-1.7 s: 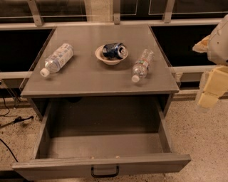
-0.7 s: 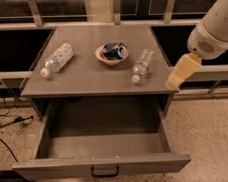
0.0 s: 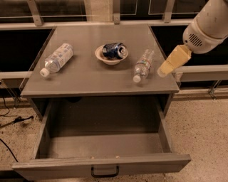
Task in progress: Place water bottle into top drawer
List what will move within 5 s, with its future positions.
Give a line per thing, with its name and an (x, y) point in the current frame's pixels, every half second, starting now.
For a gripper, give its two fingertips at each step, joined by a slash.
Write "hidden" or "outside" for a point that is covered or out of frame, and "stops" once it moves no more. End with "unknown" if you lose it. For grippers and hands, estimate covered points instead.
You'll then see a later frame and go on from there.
robot gripper with yellow fingers: (160, 74)/(199, 44) (157, 65)/(203, 47) (155, 56)/(206, 50) (152, 50)/(208, 54) (149, 49)/(205, 59) (144, 47)/(199, 63) (134, 47)/(186, 62) (126, 47)/(176, 61) (121, 50)/(169, 61) (117, 54)/(165, 62) (117, 58)/(163, 64)

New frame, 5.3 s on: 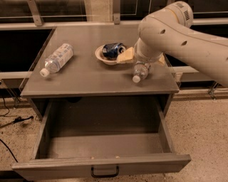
clear water bottle with red-striped label: (144, 65) (143, 65) (143, 65) (143, 65) (142, 65) (143, 62) (146, 53) (152, 44) (151, 43) (151, 42) (151, 38)
robot gripper with yellow fingers: (117, 61)/(162, 65) (122, 64)/(160, 67) (127, 66)/(157, 68) (131, 68)/(154, 68) (133, 68)/(152, 68) (136, 65)/(152, 65) (139, 57)/(155, 56) (144, 48)/(160, 46) (144, 47)/(160, 44) (144, 46)/(159, 42) (145, 44)/(160, 38)

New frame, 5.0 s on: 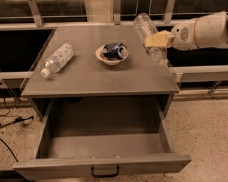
clear water bottle with red-striped label: (151, 38) (154, 30) (156, 27) (158, 28) (163, 30) (162, 42) (157, 56) (149, 72) (145, 75) (139, 85) (136, 99)
robot gripper with yellow fingers: (145, 44)/(160, 38) (150, 38)/(164, 31) (152, 36)/(166, 29) (154, 38)/(168, 28) (160, 42)/(173, 28) (161, 55)/(170, 39) (158, 70)/(165, 50) (152, 84)/(155, 63) (150, 87)/(150, 66) (145, 97)/(143, 75) (143, 110)/(140, 89)

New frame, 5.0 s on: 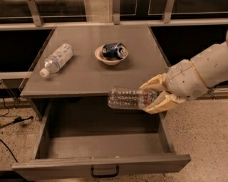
clear water bottle with red-striped label: (136, 99) (132, 115) (129, 116) (122, 120) (117, 126) (117, 129) (116, 130) (116, 132) (115, 137) (114, 140) (114, 141)
robot gripper with yellow fingers: (143, 110)/(140, 89) (139, 125)/(135, 104) (136, 127)/(131, 106) (128, 130)/(123, 110) (123, 135)/(118, 117) (123, 138)/(118, 120) (121, 139)/(118, 122) (121, 141)/(117, 124) (120, 145)/(116, 129) (119, 149)/(115, 133) (118, 149)/(114, 134)

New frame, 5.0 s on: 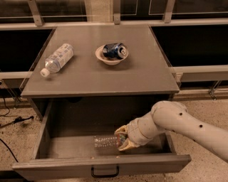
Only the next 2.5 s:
robot gripper with yellow fingers: (118, 149)/(114, 134) (117, 148)/(113, 133) (116, 147)/(112, 132) (116, 146)/(112, 131) (117, 151)/(112, 130) (119, 155)/(112, 129)

